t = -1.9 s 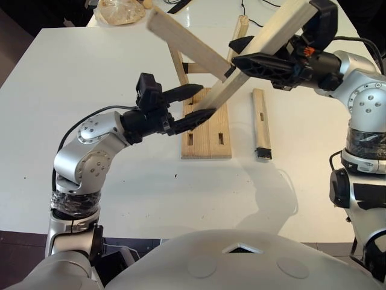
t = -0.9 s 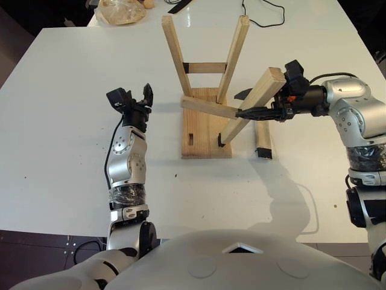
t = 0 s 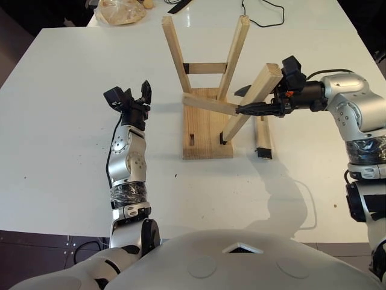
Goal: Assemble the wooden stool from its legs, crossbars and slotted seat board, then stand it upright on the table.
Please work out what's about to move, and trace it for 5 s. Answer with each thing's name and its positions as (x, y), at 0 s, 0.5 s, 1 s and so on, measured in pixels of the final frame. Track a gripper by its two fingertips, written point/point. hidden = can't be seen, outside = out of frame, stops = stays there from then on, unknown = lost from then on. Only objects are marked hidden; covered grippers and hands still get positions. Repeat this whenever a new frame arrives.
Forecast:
wooden stool seat with fitted leg pair: (207, 100) (214, 88) (213, 91) (212, 94) stops
slotted wooden leg with black tip: (262, 124) (262, 124) (262, 124) (262, 124) (265, 122) (271, 120) (272, 119) (283, 68) (296, 5) (265, 28) (235, 50)
left gripper: (143, 85)/(147, 80) (147, 85)/(151, 80) (150, 88)/(153, 83) (153, 91)/(156, 86) (152, 94)/(155, 90) (151, 98)/(155, 94) (149, 100)/(152, 96) outside outside outside (211, 0)/(247, 5)
right gripper: (234, 94)/(235, 110) (229, 92)/(229, 109) (238, 105)/(235, 124) (247, 118)/(242, 140) (260, 118)/(251, 137) (280, 116)/(266, 129) (282, 120)/(269, 129) (286, 67)/(274, 72) (293, 0)/(280, 0) (269, 30)/(262, 43) (246, 61)/(243, 87)

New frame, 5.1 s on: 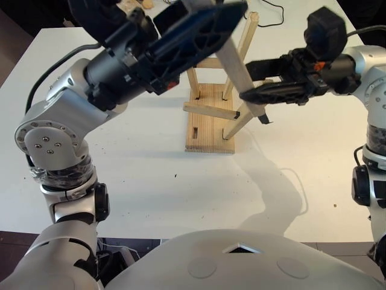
wooden stool seat with fitted leg pair: (210, 94) (210, 93) (210, 92) (212, 89) (212, 89) (216, 91) (213, 89) (221, 94) (230, 100) (220, 94) (219, 92)
wooden leg with attached crossbar: (237, 110) (237, 108) (237, 105) (242, 99) (242, 99) (254, 100) (246, 99) (255, 106) (268, 114) (260, 101) (261, 100)
slotted wooden leg with black tip: (229, 55) (215, 50) (200, 44) (151, 5) (174, 92) (182, 112) (177, 106) (187, 112) (201, 120) (201, 112) (203, 109)
left gripper: (211, 0)/(247, 5) (210, 3)/(235, 14) (209, 7)/(223, 23) (81, 0)/(109, 0) (182, 79)/(192, 91) (194, 99)/(201, 115) (190, 94)/(197, 110) (202, 101)/(207, 118) (217, 110)/(221, 129) (213, 101)/(220, 117) (214, 98)/(221, 113)
right gripper: (242, 67)/(239, 95) (240, 67)/(240, 94) (237, 68)/(241, 92) (255, 8)/(253, 22) (267, 0)/(265, 0) (273, 5)/(271, 8) (274, 14)/(272, 16) (277, 11)/(274, 13) (280, 6)/(277, 8) (241, 0)/(232, 16) (219, 92)/(217, 95)

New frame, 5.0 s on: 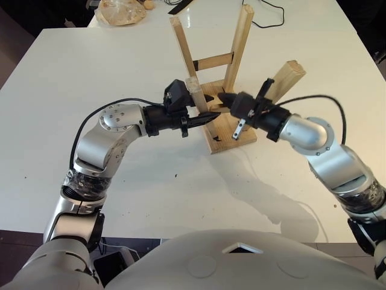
wooden leg with attached crossbar: (261, 100) (262, 97) (262, 97) (245, 101) (234, 104) (239, 103) (249, 101) stops
slotted wooden leg with black tip: (203, 109) (209, 107) (209, 106) (191, 103) (179, 95) (185, 96) (194, 98) stops
left gripper: (214, 98)/(221, 113) (220, 98)/(226, 113) (221, 97)/(226, 112) (200, 98)/(205, 115) (164, 105)/(171, 116) (157, 108)/(161, 107) (165, 89)/(167, 89) (154, 86)/(157, 86) (193, 67)/(196, 68) (212, 11)/(216, 13) (210, 18)/(212, 20)
right gripper: (219, 92)/(217, 95) (243, 3)/(240, 6) (346, 40)/(344, 43) (271, 94)/(269, 97) (270, 90)/(268, 92) (274, 91)/(272, 92) (289, 79)/(287, 80) (292, 76)/(290, 77) (272, 66)/(270, 67) (260, 11)/(257, 11) (254, 21)/(252, 23)

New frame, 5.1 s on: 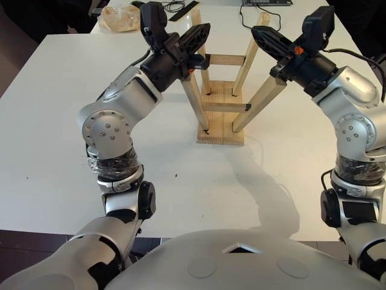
wooden stool seat with fitted leg pair: (223, 90) (224, 88) (220, 88) (216, 89) (216, 88) (217, 87) (225, 104) stops
wooden leg with attached crossbar: (249, 102) (251, 101) (230, 104) (208, 107) (201, 106) (198, 103) (173, 109) (174, 109) (172, 109) (174, 109) (177, 109)
slotted wooden leg with black tip: (195, 100) (195, 97) (180, 90) (164, 83) (161, 78) (161, 74) (180, 68) stops
left gripper: (208, 23)/(210, 25) (112, 36)/(116, 36) (143, 81)/(146, 82) (174, 126)/(176, 127) (181, 134)/(182, 135) (181, 133)/(183, 134) (164, 125)/(166, 126) (159, 125)/(162, 126) (163, 135)/(165, 136) (169, 141)/(170, 143) (169, 141)/(170, 143)
right gripper: (253, 26)/(251, 28) (265, 104)/(264, 106) (240, 114)/(239, 117) (214, 125)/(213, 127) (210, 111)/(209, 114) (210, 92)/(209, 95) (183, 103)/(182, 106) outside (270, 133)/(268, 135) (267, 133)/(266, 135) (263, 134)/(262, 136)

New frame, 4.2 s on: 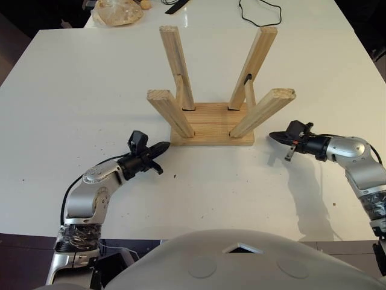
wooden stool seat with fitted leg pair: (224, 104) (225, 105) (226, 105) (227, 106) (224, 104) (222, 103) (221, 103) (221, 102) (220, 99) (220, 72) (218, 55)
wooden leg with attached crossbar: (172, 109) (175, 109) (178, 109) (181, 109) (178, 86) (178, 77) (179, 76) (178, 75) (177, 72) (183, 35) (183, 28)
slotted wooden leg with black tip: (179, 68) (180, 67) (181, 67) (182, 66) (182, 84) (183, 88) (183, 87) (183, 87) (182, 85) (183, 70) (181, 65)
left gripper: (169, 141)/(170, 143) (169, 141)/(170, 143) (169, 141)/(170, 143) (169, 141)/(170, 143) (162, 124)/(164, 126) (158, 114)/(160, 116) (157, 125)/(161, 133) (166, 130)/(171, 142) (172, 126)/(177, 136) (158, 89)/(170, 98) (155, 64)/(165, 69)
right gripper: (270, 133)/(268, 135) (266, 134)/(265, 136) (262, 135)/(261, 137) (258, 135)/(257, 138) (267, 117)/(266, 119) (269, 107)/(268, 109) (264, 117)/(263, 124) (253, 124)/(250, 136) (249, 121)/(244, 132) (261, 103)/(253, 112) (263, 75)/(258, 79)

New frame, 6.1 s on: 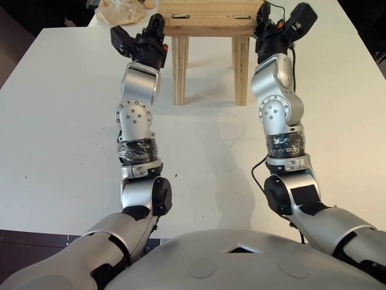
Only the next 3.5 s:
left gripper: (156, 18)/(159, 14) (145, 48)/(155, 45) (135, 79)/(151, 76) (129, 104)/(150, 101) (127, 112)/(146, 105) (116, 106)/(139, 99) (124, 95)/(148, 90) (136, 85)/(162, 82)
right gripper: (261, 9)/(266, 2) (262, 33)/(273, 27) (262, 57)/(279, 52) (263, 81)/(284, 77) (260, 91)/(281, 91) (255, 88)/(278, 86) (251, 86)/(275, 84) (247, 84)/(272, 83)

